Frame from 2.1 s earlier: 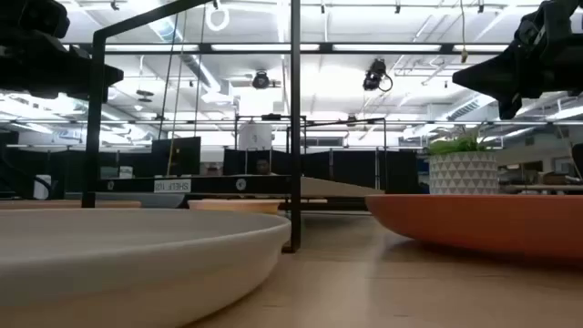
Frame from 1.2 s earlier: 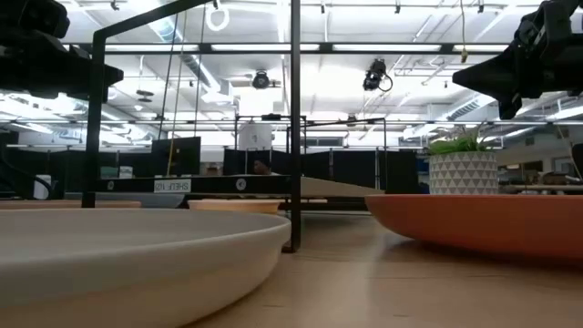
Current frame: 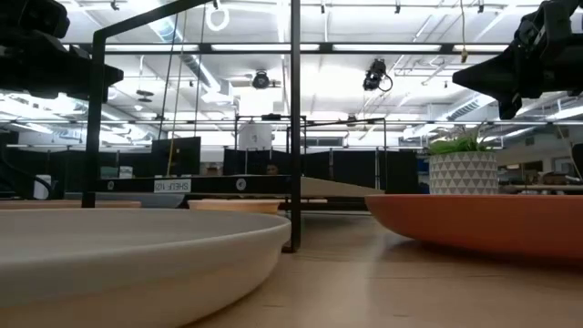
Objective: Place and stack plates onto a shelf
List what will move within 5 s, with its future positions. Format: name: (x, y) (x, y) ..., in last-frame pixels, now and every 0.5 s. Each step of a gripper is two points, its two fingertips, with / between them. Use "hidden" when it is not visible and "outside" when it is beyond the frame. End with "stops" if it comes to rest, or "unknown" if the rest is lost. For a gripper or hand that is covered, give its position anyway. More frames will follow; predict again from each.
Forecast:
dark green plate: hidden hidden hidden hidden hidden hidden (459, 187) (417, 165) (375, 144) (338, 135) (324, 171)
robot's left gripper: (122, 75)/(120, 74) (124, 55)/(121, 52) (123, 13)/(121, 9) (124, 10)/(122, 7) outside stops
robot's right gripper: (452, 77)/(452, 78) (452, 76)/(452, 77) (451, 42)/(451, 43) (440, 107)/(440, 108) (455, 173)/(451, 173) (447, 207)/(446, 203) (456, 221)/(456, 220) (474, 179)/(474, 179) (429, 128)/(429, 128) (374, 135)/(374, 135) (353, 175)/(352, 175)

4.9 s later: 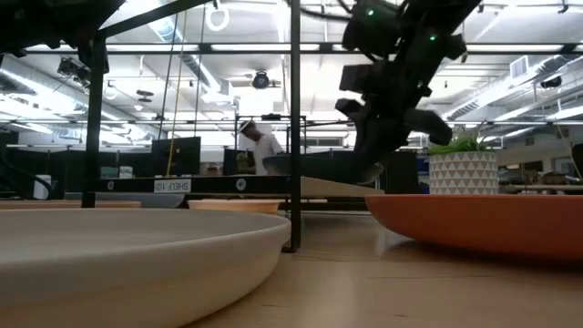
red-orange plate: (515, 224) (515, 224) (515, 224) (515, 224) (515, 224) (515, 221) (514, 197) (485, 121) (385, 122) (338, 132) (325, 148)
robot's right gripper: (352, 174)/(352, 173) (356, 176)/(351, 173) (395, 149)/(384, 148) (446, 173)/(435, 177) (464, 214)/(452, 217) (457, 218)/(457, 218) (452, 172)/(452, 172) (404, 103)/(403, 103) (327, 92)/(327, 92) (293, 98)/(293, 98) (300, 116)/(297, 115)

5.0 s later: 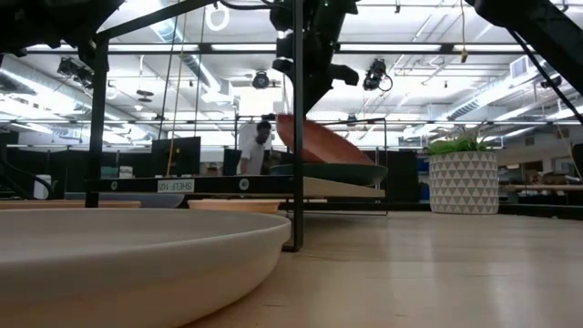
red-orange plate: (325, 148) (328, 164) stops
robot's right gripper: (300, 116)/(297, 115) (295, 104)/(290, 102) (341, 92)/(338, 97) (426, 133)/(418, 137) (563, 127)/(546, 132) outside outside outside outside outside outside

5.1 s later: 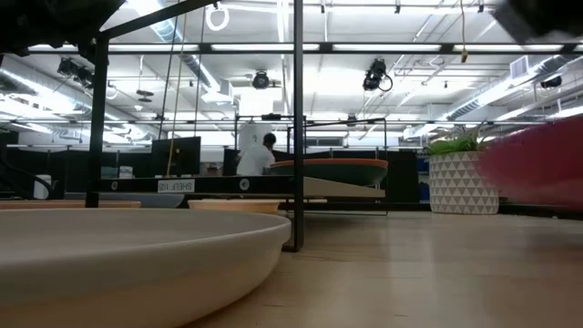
magenta plate: (569, 162) (408, 110) (328, 108) (330, 158) stops
robot's left gripper: outside (124, 10)/(122, 6) (116, 7)/(113, 3) (116, 5)/(113, 2) (116, 11)/(113, 8) (117, 18)/(114, 14) (139, 19)/(138, 17) (170, 65)/(170, 65) (187, 128)/(187, 127) (208, 151)/(208, 151) (217, 176)/(218, 176)
robot's right gripper: outside (465, 105)/(464, 105) (376, 111)/(375, 111) (373, 137)/(366, 134) (378, 108)/(367, 102) (415, 120)/(407, 112) (384, 155)/(383, 141) (360, 142)/(360, 134) (362, 135)/(360, 130) (362, 136)/(360, 131) (367, 147)/(364, 141)

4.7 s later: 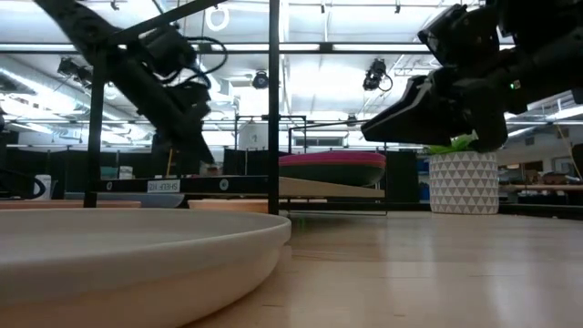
peach plate: (236, 207) (230, 203) (224, 200) (221, 193) (228, 171) (210, 141) (187, 107) (213, 102) (236, 120) (241, 146) (243, 166)
robot's left gripper: (215, 160)/(215, 160) (213, 183)/(214, 185) (210, 205)/(205, 211) (203, 196)/(202, 197) (231, 165)/(231, 165) (226, 110)/(226, 109) (222, 65)/(223, 64) (264, 58)/(266, 57) (310, 81)/(312, 80) (302, 92)/(312, 86) (261, 96)/(271, 92)
robot's right gripper: (363, 138)/(361, 132) (368, 149)/(365, 144) (375, 150)/(371, 145) (380, 151)/(375, 147) (377, 151)/(374, 145) (378, 152)/(374, 146) (369, 128)/(366, 123) (370, 125)/(367, 118) (389, 134)/(385, 124) (391, 137)/(386, 128) (395, 148)/(390, 138)

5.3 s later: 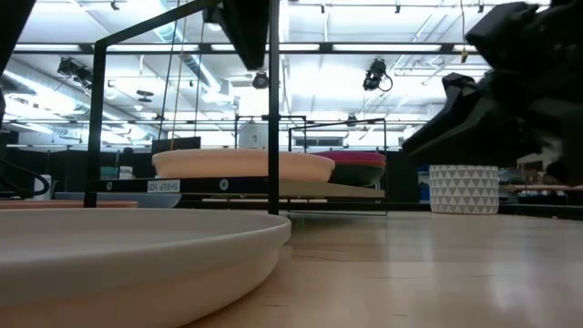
blue-gray plate: (118, 201) (118, 201) (118, 201) (118, 201) (118, 201) (118, 201) (117, 201) (137, 188) (170, 167) (256, 114) (319, 128)
robot's left gripper: (255, 69)/(260, 67) (268, 61)/(268, 61) (234, 94)/(235, 94) (194, 116)/(195, 116) (175, 165)/(177, 165) (156, 182)/(167, 183) (150, 194)/(161, 196) (152, 200)/(152, 200) (209, 135)/(209, 135) (278, 74)/(278, 74) (322, 107)/(322, 107)
robot's right gripper: (410, 160)/(403, 151) (441, 151)/(430, 142) (454, 146)/(441, 138) stops

